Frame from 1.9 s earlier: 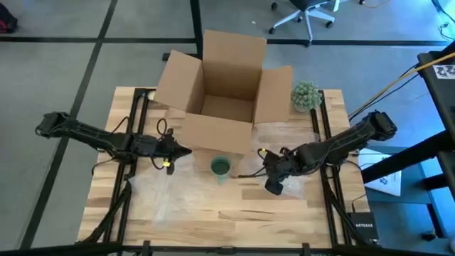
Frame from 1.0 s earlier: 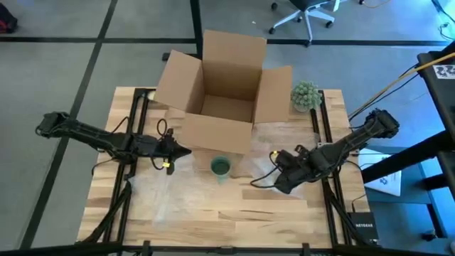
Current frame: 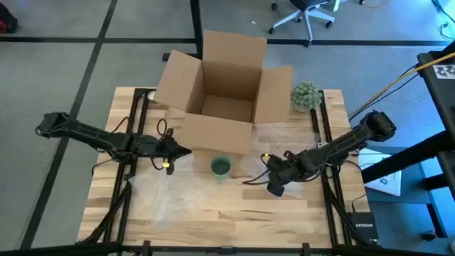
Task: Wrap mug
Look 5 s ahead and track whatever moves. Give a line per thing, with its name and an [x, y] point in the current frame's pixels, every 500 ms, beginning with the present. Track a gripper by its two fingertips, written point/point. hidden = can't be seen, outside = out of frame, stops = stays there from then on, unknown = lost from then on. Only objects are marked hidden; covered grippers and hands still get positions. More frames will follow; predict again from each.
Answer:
clear bubble wrap sheet: [275, 161] [275, 161] [275, 161] [275, 161] [275, 161] [275, 161] [274, 161] [274, 161] [274, 161] [274, 163] [272, 170]
right gripper: [272, 174]/[274, 177] [271, 174]/[273, 177] [266, 168]/[269, 177] [266, 169]/[270, 178] [267, 172]/[270, 178] [276, 174]/[279, 181] [279, 176]/[283, 184] [269, 175]/[273, 183] [263, 175]/[266, 181] [264, 179]/[267, 182] [264, 188]/[266, 192]

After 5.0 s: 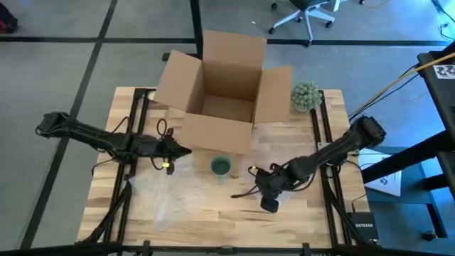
clear bubble wrap sheet: [272, 170] [271, 171] [271, 171] [271, 171] [271, 171] [270, 172] [267, 181] [265, 189] stops
left gripper: [191, 152]/[191, 150] [191, 152]/[191, 150] [191, 152]/[191, 150] [191, 152]/[191, 150] [191, 152]/[191, 150] [191, 152]/[191, 150] [192, 152]/[192, 150] [195, 154]/[195, 153] [220, 171]/[220, 170] [246, 186]/[247, 185] [257, 185]/[258, 183]
right gripper: [264, 188]/[266, 192] [270, 169]/[274, 178] [278, 149]/[280, 158] [283, 137]/[284, 146] [283, 138]/[283, 144] [282, 142]/[282, 144] [277, 169]/[278, 171] [270, 190]/[272, 192] [268, 194]/[269, 196] stops

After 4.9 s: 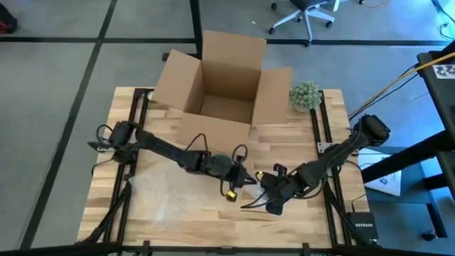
left gripper: [256, 183]/[257, 181] [261, 192]/[262, 190] stops

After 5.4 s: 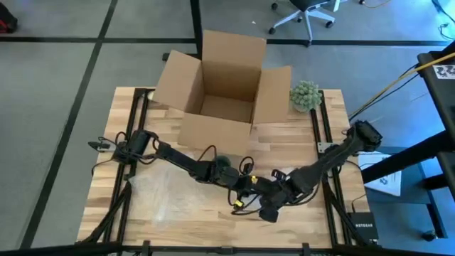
right gripper: [261, 197]/[264, 203] [270, 201]/[274, 208] [257, 194]/[261, 201] [269, 191]/[273, 199] [276, 190]/[281, 199] [269, 199]/[274, 208] [261, 193]/[265, 201] [265, 192]/[269, 201] [262, 194]/[266, 202] stops

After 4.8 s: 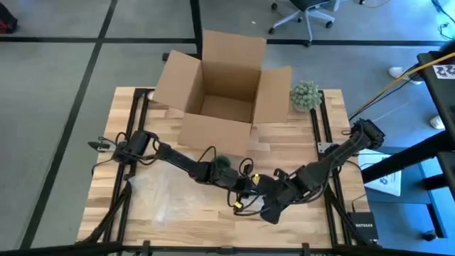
left gripper: [262, 193]/[263, 192] [262, 193]/[263, 192] [262, 193]/[263, 192] [262, 193]/[263, 192] [262, 194]/[263, 192] [262, 195]/[263, 193] [262, 196]/[263, 194] [263, 195]/[264, 193] [259, 195]/[261, 191] [253, 186]/[255, 183] [252, 186]/[252, 183]
right gripper: [264, 196]/[268, 204] [261, 196]/[264, 203] [261, 195]/[265, 202] [262, 194]/[265, 201] [264, 192]/[268, 199] [262, 193]/[266, 200] [262, 195]/[266, 201] [261, 197]/[264, 203] [261, 199]/[264, 205] [268, 205]/[272, 211] [257, 193]/[261, 199]

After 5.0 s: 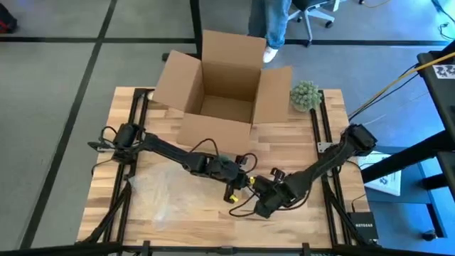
white mug: hidden hidden [265, 193] [264, 194] [261, 195] [257, 194] hidden hidden hidden hidden [255, 197]
clear bubble wrap sheet: [264, 194] [264, 194] [264, 193] [262, 194] [259, 195] [255, 194] stops
left gripper: [252, 186]/[252, 183] [252, 186]/[252, 183] [252, 186]/[252, 183] [256, 188]/[257, 186] [255, 195]/[258, 189] [250, 199]/[259, 188] [248, 200]/[259, 188] [248, 200]/[259, 188] [248, 200]/[258, 190] [247, 199]/[255, 193] [246, 199]/[251, 195]
right gripper: [257, 193]/[261, 199] [270, 195]/[274, 202] [283, 198]/[286, 205] [276, 194]/[280, 201] [270, 191]/[273, 198] [268, 190]/[272, 197] [265, 191]/[269, 198] [261, 194]/[265, 200] stops

